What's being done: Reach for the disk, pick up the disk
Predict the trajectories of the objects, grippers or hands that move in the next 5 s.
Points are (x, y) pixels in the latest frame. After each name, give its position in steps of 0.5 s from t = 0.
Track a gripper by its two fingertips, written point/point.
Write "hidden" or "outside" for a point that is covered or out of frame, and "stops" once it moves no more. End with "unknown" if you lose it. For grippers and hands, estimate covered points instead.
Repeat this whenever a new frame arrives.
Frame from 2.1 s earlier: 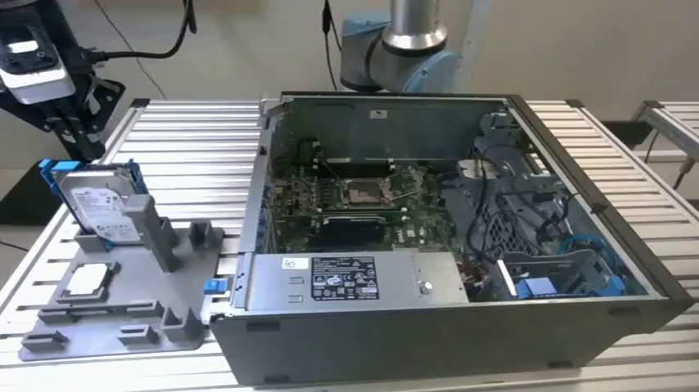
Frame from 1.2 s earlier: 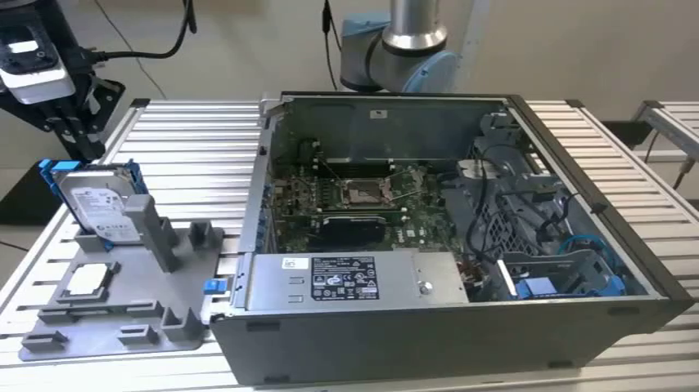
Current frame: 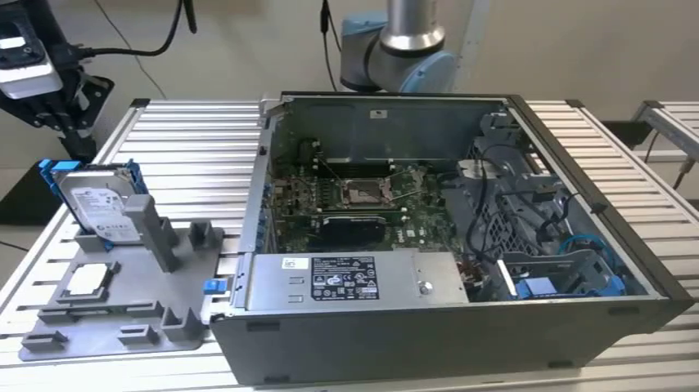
gripper: (86, 150)/(86, 150) (67, 152)/(67, 152) (60, 152)/(60, 152) stops

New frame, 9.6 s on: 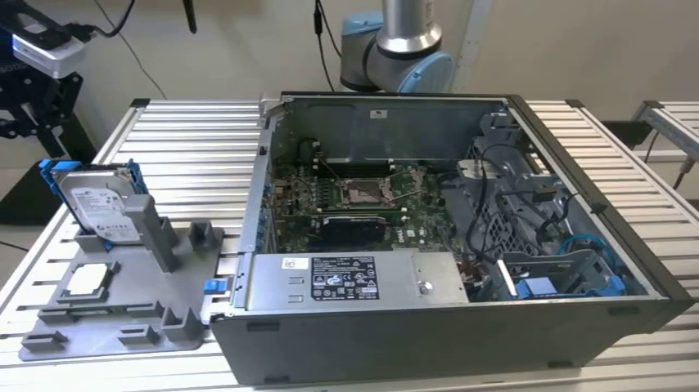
gripper: (55, 154)/(55, 154) (55, 154)/(55, 154) (55, 154)/(55, 154) (54, 154)/(54, 154) (54, 155)/(54, 155) (55, 156)/(55, 156) (57, 156)/(57, 156) (57, 156)/(57, 156) (77, 128)/(24, 170) stops

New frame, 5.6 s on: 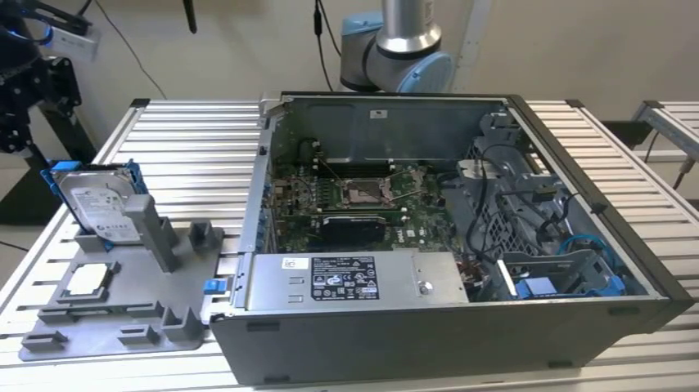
gripper: (78, 129)/(26, 171) (82, 132)/(34, 173) (84, 136)/(38, 177) (84, 136)/(38, 178) (84, 137)/(38, 178) (85, 138)/(39, 180) (86, 140)/(41, 182) (88, 143)/(43, 185) (90, 148)/(47, 190) (91, 151)/(51, 193) (92, 154)/(54, 196)

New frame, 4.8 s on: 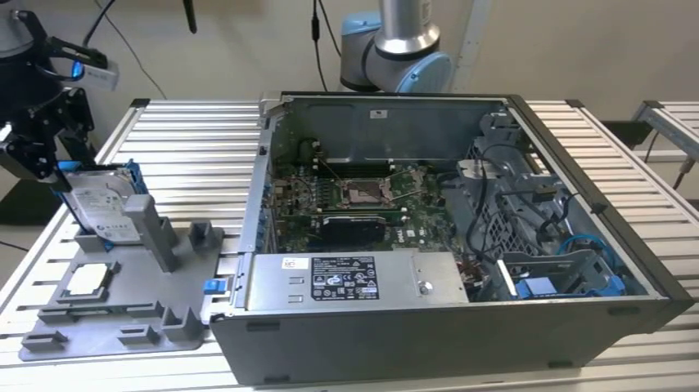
gripper: (91, 153)/(53, 195) (92, 155)/(55, 197) (93, 158)/(57, 200) (95, 162)/(61, 204) (97, 165)/(63, 208) (99, 168)/(66, 211) (102, 172)/(70, 215) (104, 175)/(73, 218) stops

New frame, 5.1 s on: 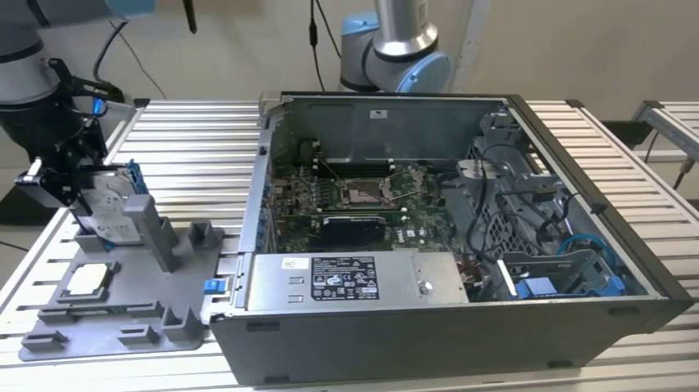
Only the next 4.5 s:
gripper: (106, 178)/(77, 220) (105, 175)/(75, 218) (104, 175)/(75, 218) (94, 202)/(94, 202) stops

